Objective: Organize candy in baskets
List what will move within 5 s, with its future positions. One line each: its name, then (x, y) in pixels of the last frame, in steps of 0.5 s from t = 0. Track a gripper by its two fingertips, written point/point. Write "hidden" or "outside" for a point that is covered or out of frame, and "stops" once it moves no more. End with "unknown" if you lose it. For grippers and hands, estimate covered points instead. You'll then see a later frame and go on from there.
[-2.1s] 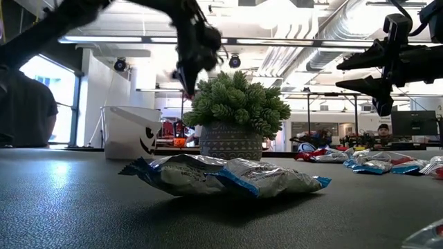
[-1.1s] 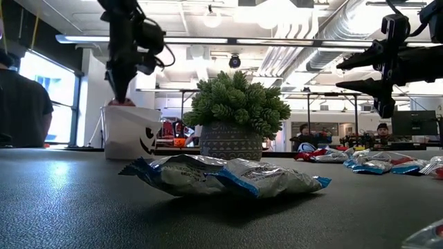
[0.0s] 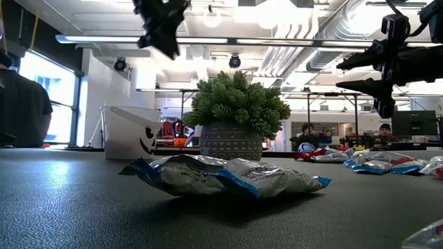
left gripper: (173, 59)/(179, 55) (207, 29)/(213, 20) (213, 20)/(218, 10) (213, 21)/(217, 12) (211, 20)/(216, 11) outside outside outside outside outside outside
right gripper: (336, 66)/(336, 84) (335, 64)/(335, 83) (337, 48)/(336, 66) (340, 52)/(339, 67) (336, 27)/(336, 44) (303, 54)/(309, 68) (263, 95)/(275, 105) (244, 114)/(256, 121) (231, 127)/(241, 133) (220, 137)/(228, 142) (222, 138)/(225, 139)

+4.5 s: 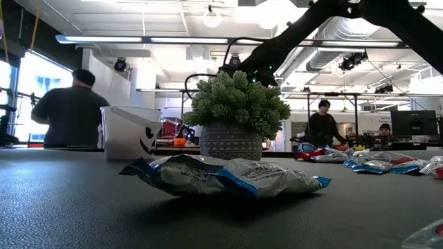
red candy in clear wrapper: hidden hidden hidden (181, 86) (162, 83) (144, 82) hidden hidden hidden hidden hidden
right gripper: (220, 137)/(228, 142) (222, 138)/(225, 139) (213, 123)/(216, 125) (189, 90)/(191, 93) (164, 80)/(165, 83) (147, 82)/(149, 85) (149, 68)/(153, 78) (221, 91)/(233, 97) (274, 126)/(286, 130) (297, 150)/(308, 149) (299, 158)/(310, 155)

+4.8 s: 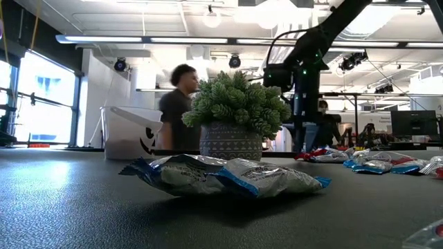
red candy packet: (305, 156) (306, 157) (303, 147) (286, 97) (269, 46) hidden hidden hidden hidden hidden hidden
right gripper: (298, 157)/(310, 154) (302, 159)/(309, 157) (302, 150)/(305, 148) (285, 94)/(287, 94) (268, 38)/(270, 40) outside outside outside outside outside outside

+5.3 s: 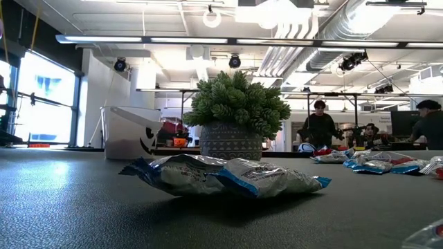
small candy in clear wrapper: (362, 155) (362, 155) (362, 155) (362, 155) (362, 155) (362, 155) (362, 155) (362, 155) (362, 155) (362, 156) (355, 146)
left gripper: outside outside (154, 24)/(156, 21) (159, 31)/(162, 26) (165, 38)/(168, 31) (169, 43)/(173, 35) (171, 40)/(176, 33) (172, 39)/(177, 33) stops
right gripper: outside outside outside outside outside (335, 76)/(349, 80) (336, 104)/(351, 108) (338, 129)/(355, 132) (343, 144)/(360, 147) (352, 152)/(362, 154) (354, 148)/(357, 148)

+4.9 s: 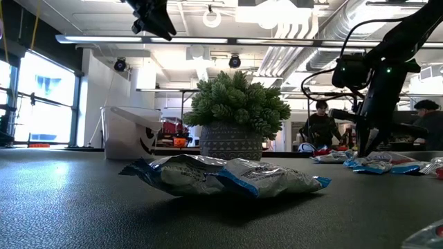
small candy in clear wrapper: (361, 157) (330, 101) (299, 45) hidden hidden hidden hidden hidden hidden hidden hidden
silver and blue candy packet: (330, 158) (326, 158) (321, 158) stops
left gripper: (171, 40)/(176, 34) (181, 26)/(184, 18) (192, 12)/(193, 3) outside outside outside outside outside outside outside outside
right gripper: (360, 159)/(363, 159) (331, 101)/(333, 102) (302, 43)/(303, 46) outside outside outside outside outside outside outside (267, 0)/(265, 2)

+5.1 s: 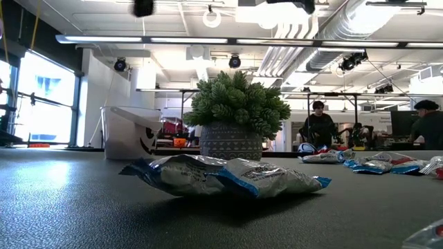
red candy in clear wrapper: (395, 158) (395, 158) (395, 158) (395, 158) (395, 158) (395, 158) (395, 158) (384, 153) (374, 143) (358, 122) hidden
silver and blue candy packet: (372, 167) (372, 167) (372, 167) (372, 167) (372, 167) (372, 167) (372, 167) (366, 166) (351, 165) stops
silver and blue candy packet: (409, 167) (409, 167) (409, 167) (409, 167) (409, 167) (409, 167) (409, 167) (403, 163) (390, 164) (388, 168) (388, 168)
right gripper: (267, 0)/(265, 2) (282, 5)/(283, 16) (292, 13)/(294, 26) (323, 48)/(328, 53) (359, 91)/(366, 92) (394, 136)/(402, 138) (400, 147)/(405, 152) (399, 162)/(406, 167) (384, 152)/(388, 154) (359, 129)/(363, 130) outside

